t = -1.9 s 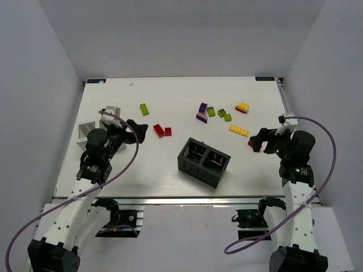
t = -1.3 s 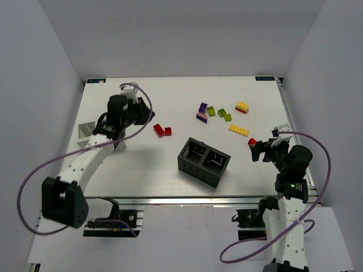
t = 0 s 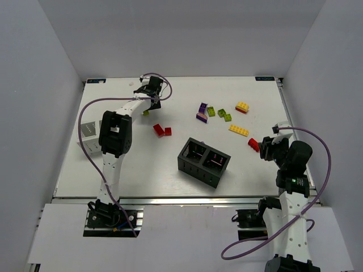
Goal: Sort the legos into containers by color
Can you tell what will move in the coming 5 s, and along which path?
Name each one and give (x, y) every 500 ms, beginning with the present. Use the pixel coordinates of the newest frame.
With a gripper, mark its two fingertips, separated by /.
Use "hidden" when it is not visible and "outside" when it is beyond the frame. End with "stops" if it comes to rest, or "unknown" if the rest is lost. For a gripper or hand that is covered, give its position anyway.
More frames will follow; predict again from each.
robot's left gripper: (139, 109)/(151, 107) (140, 110)/(146, 109) (141, 105)/(147, 104) (96, 110)/(102, 106) (78, 121)/(84, 117) (80, 127)/(86, 123) (79, 128)/(90, 120) (123, 110)/(133, 107) (138, 126)/(149, 127) stops
robot's right gripper: (259, 143)/(267, 141) (260, 143)/(268, 141) (259, 143)/(267, 141) (256, 145)/(264, 143) (254, 145)/(262, 143) (254, 145)/(262, 143) (253, 146)/(262, 143) (243, 136)/(255, 130) (225, 115)/(236, 112) (225, 119)/(235, 115) (226, 119)/(232, 117)

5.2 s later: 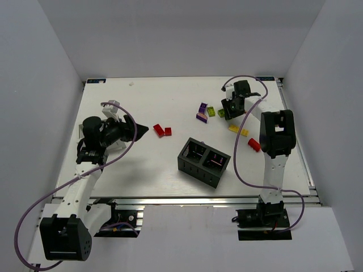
small lime green brick: (228, 118) (220, 96) (185, 122) (172, 128) (170, 129) hidden hidden hidden hidden hidden hidden
robot's left gripper: (137, 126)/(148, 127) (145, 123)/(153, 124) (158, 117)/(166, 117) (166, 125)/(173, 124) (170, 124)/(173, 123) (141, 106)/(146, 104) (87, 124)/(92, 121) (77, 132)/(85, 127) (93, 116)/(93, 116) (139, 127)/(149, 126) (140, 126)/(150, 127)
robot's right gripper: (227, 119)/(232, 117) (218, 100)/(222, 95) (184, 130)/(183, 123) (170, 132)/(171, 125) (169, 130)/(170, 123) (180, 127)/(186, 111) (210, 114)/(212, 112) (214, 114)/(223, 107) (220, 103)/(222, 102) (217, 104)/(228, 98) (219, 112)/(227, 108)

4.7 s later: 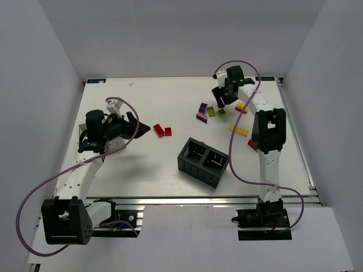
small lime green brick: (222, 113) hidden hidden (218, 108) (196, 118) (183, 125) hidden hidden hidden hidden (91, 133)
robot's left gripper: (140, 127)/(150, 127) (140, 126)/(150, 127) (140, 126)/(150, 127) (152, 127)/(159, 129) (171, 123)/(178, 124) (176, 122)/(184, 123) (180, 122)/(183, 122) (138, 109)/(143, 108) (87, 123)/(91, 120) (76, 131)/(87, 123) (100, 116)/(100, 116)
robot's right gripper: (219, 107)/(228, 102) (218, 113)/(227, 108) (219, 116)/(225, 113) (219, 116)/(222, 112) (190, 123)/(190, 117) (181, 129)/(181, 122) (178, 128)/(179, 120) (186, 121)/(192, 110) (211, 101)/(212, 101) (218, 101)/(221, 99) (215, 93)/(217, 92)

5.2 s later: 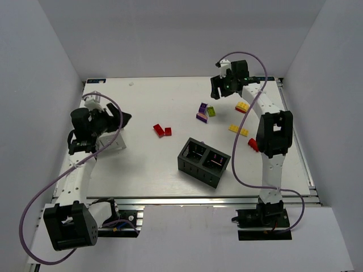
medium lime green brick: (211, 112) (211, 112) (211, 112) hidden (210, 111) (194, 104) (178, 119) (168, 123) (165, 120) hidden hidden
robot's left gripper: (119, 118)/(130, 115) (129, 123)/(139, 123) (130, 123)/(140, 123) (130, 123)/(140, 123) (135, 122)/(144, 122) (155, 120)/(161, 119) (165, 122)/(171, 121) (170, 126)/(172, 125) (134, 108)/(139, 107) (84, 132)/(89, 128) (82, 134)/(86, 130)
robot's right gripper: (211, 96)/(222, 92) (213, 107)/(222, 103) (208, 114)/(219, 109) (208, 115)/(216, 112) (211, 115)/(215, 112) (193, 109)/(194, 102) (174, 128)/(173, 121) (171, 131)/(170, 122) (189, 118)/(191, 115) (218, 103)/(218, 103) (220, 106)/(220, 106)

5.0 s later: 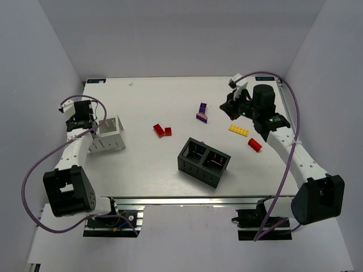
long red brick: (159, 130) (159, 130) (159, 130) (159, 130) (159, 130) (159, 130) (159, 130) (157, 124) (119, 106) (107, 124) hidden
robot's left gripper: (82, 134)/(86, 131) (81, 135)/(93, 126) (112, 111)/(114, 110) (145, 116)/(159, 111) (148, 122)/(162, 116) (148, 126)/(161, 121) (150, 132)/(160, 128) (153, 127)/(159, 125) (107, 102)/(114, 98) (98, 120)/(105, 116) (100, 120)/(107, 116)
robot's right gripper: (220, 106)/(220, 106) (219, 107)/(219, 107) (217, 111)/(217, 111) (218, 114)/(219, 114) (222, 113)/(222, 113) (225, 112)/(225, 112) (226, 112)/(227, 112) (226, 112)/(227, 112) (225, 114)/(226, 113) stops

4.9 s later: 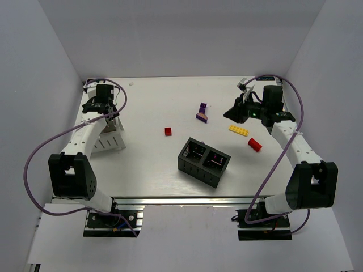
small red brick: (168, 131) (168, 131) (168, 131) (168, 131) hidden hidden (111, 129) hidden hidden hidden hidden
rounded red brick: (255, 145) (255, 145) (255, 145) (255, 145) (255, 145) (255, 145) (255, 145) (255, 145) (255, 145) (249, 124) (195, 107)
robot's left gripper: (96, 122)/(109, 115) (145, 111)/(154, 110) (163, 131)/(178, 132) (161, 131)/(171, 132) (154, 119)/(160, 118) (102, 123)/(108, 120) (101, 126)/(113, 121) (137, 123)/(147, 123) (137, 122)/(148, 125) (137, 123)/(148, 125) (131, 120)/(144, 127)
robot's right gripper: (224, 114)/(225, 113) (222, 118)/(226, 114) (223, 119)/(231, 113) (225, 118)/(234, 112) (230, 115)/(233, 114) (232, 115)/(232, 115) (231, 117)/(239, 112) (248, 129)/(259, 120) (249, 146)/(258, 138) (252, 147)/(255, 145) (189, 85)/(191, 80)

